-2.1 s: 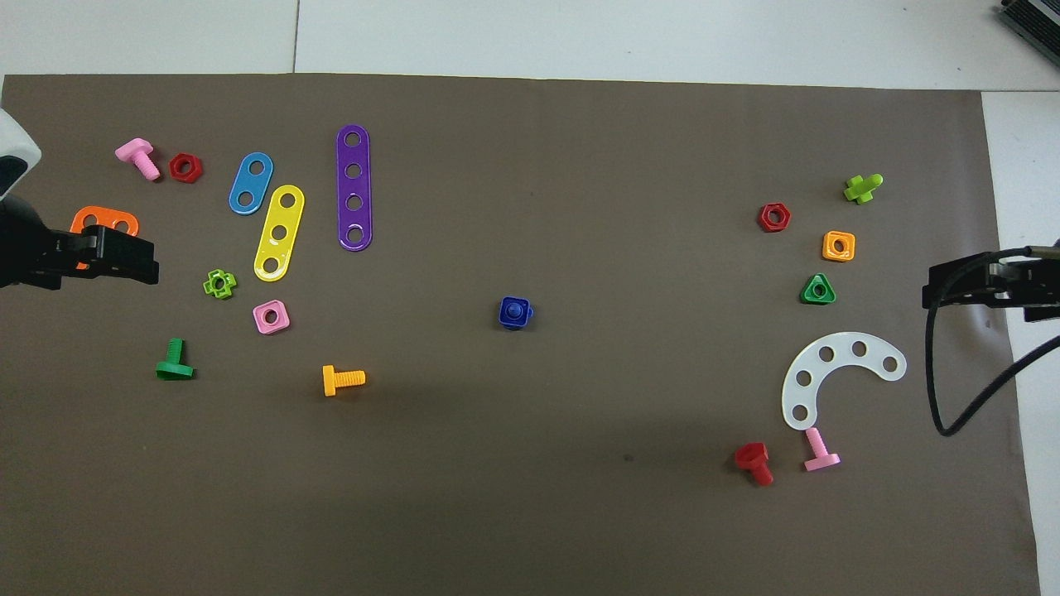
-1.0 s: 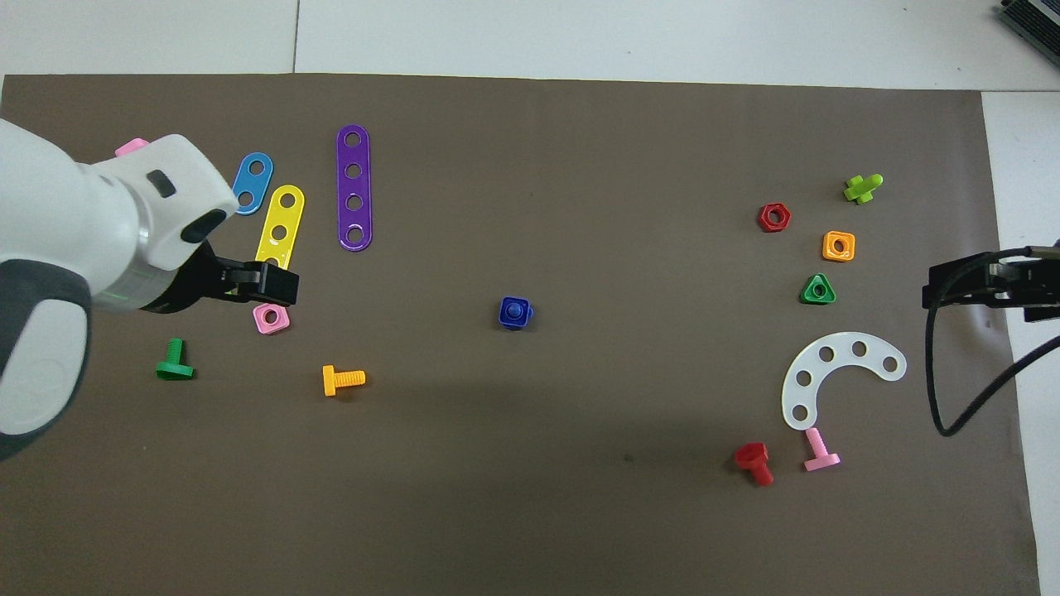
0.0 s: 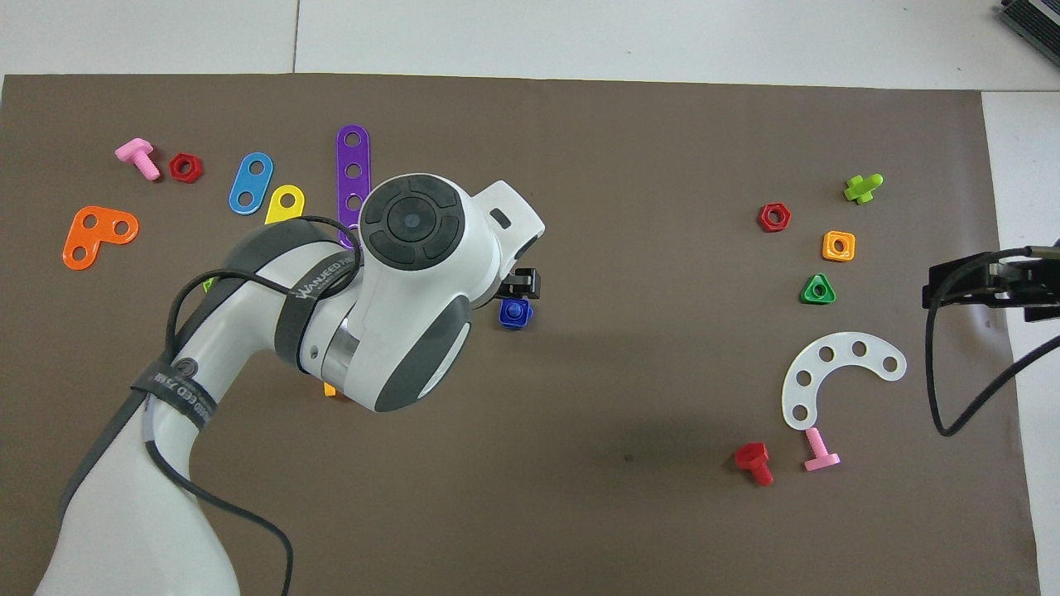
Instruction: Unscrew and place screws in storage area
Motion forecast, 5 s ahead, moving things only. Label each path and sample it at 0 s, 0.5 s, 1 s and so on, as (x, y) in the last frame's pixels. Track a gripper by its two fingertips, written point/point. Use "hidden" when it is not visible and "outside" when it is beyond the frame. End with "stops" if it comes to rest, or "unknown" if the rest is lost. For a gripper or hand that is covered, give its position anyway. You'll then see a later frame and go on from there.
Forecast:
robot's left gripper: (515, 292)/(450, 289) (534, 289)/(475, 284) (542, 309)/(489, 302) (544, 316)/(493, 308) (541, 319)/(492, 310) (538, 319)/(494, 311) (536, 319)/(497, 311) (532, 319)/(499, 312) stops

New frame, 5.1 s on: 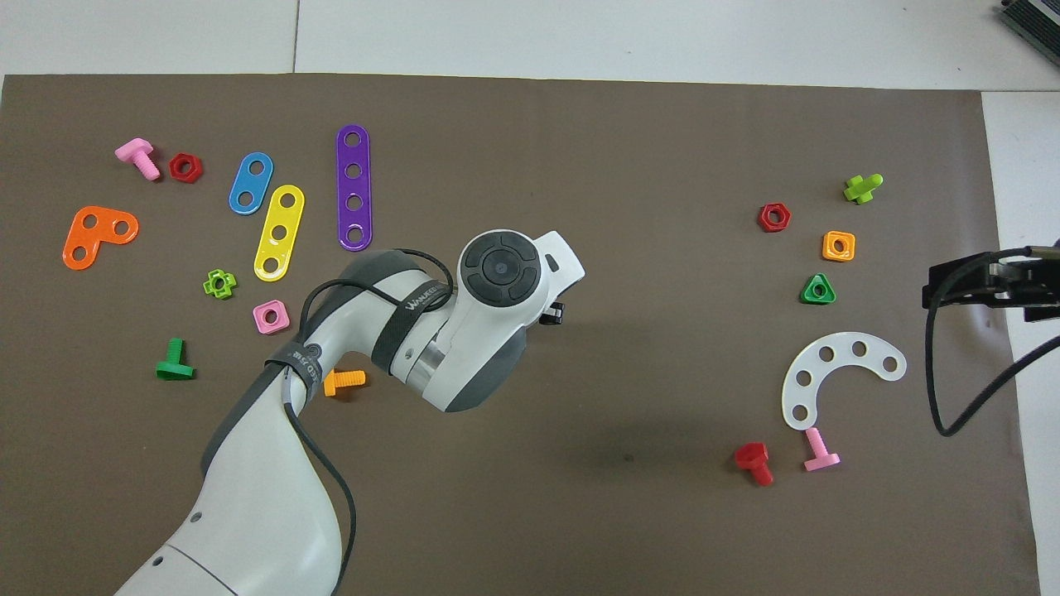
blue square nut: hidden hidden (421, 263) (350, 259) (347, 275) (343, 291) stops
robot's left gripper: (527, 316)/(498, 310) (520, 305)/(490, 300) (437, 259)/(404, 256) (357, 270)/(328, 264) (353, 301)/(325, 294) (297, 267)/(232, 257) (166, 264)/(86, 261) (95, 294)/(4, 296) (129, 290)/(42, 289) (112, 276)/(22, 275) (114, 236)/(27, 236)
robot's right gripper: (1025, 311)/(928, 299) (1025, 311)/(928, 299) (1025, 311)/(928, 299) (1030, 303)/(933, 293) (856, 259)/(773, 257) (633, 265)/(564, 259) (543, 303)/(483, 301) (537, 310)/(497, 311) (529, 313)/(504, 314) (521, 318)/(502, 319) (518, 318)/(505, 319)

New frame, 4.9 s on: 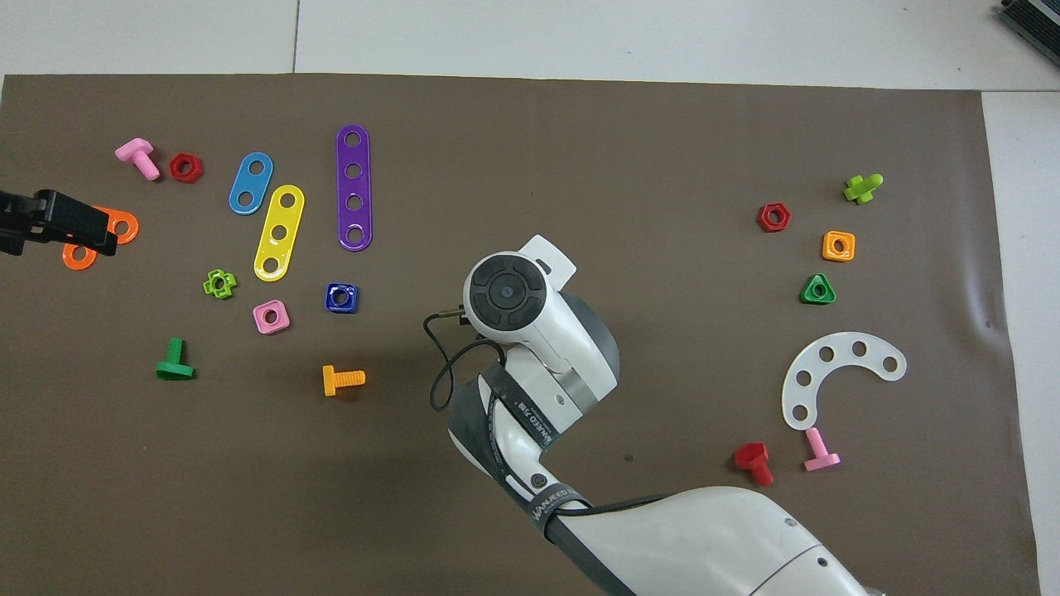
blue triangular-head screw: hidden hidden (696, 232) (774, 251) (764, 280) stops
robot's left gripper: (110, 245)/(22, 245) (126, 257)/(41, 257) (141, 280)/(56, 278) (120, 261)/(30, 259) (103, 249)/(10, 248) (110, 238)/(19, 236) (108, 239)/(18, 238) (112, 252)/(23, 251) (102, 262)/(11, 261) stops
robot's right gripper: (520, 318)/(503, 319) (520, 309)/(507, 310) (698, 230)/(683, 230) (789, 256)/(776, 255) (772, 282)/(760, 282) (786, 280)/(755, 278) (877, 234)/(809, 228) (1023, 278)/(931, 269) (1050, 289)/(951, 281) (1035, 298)/(938, 290) (1036, 299)/(940, 291)

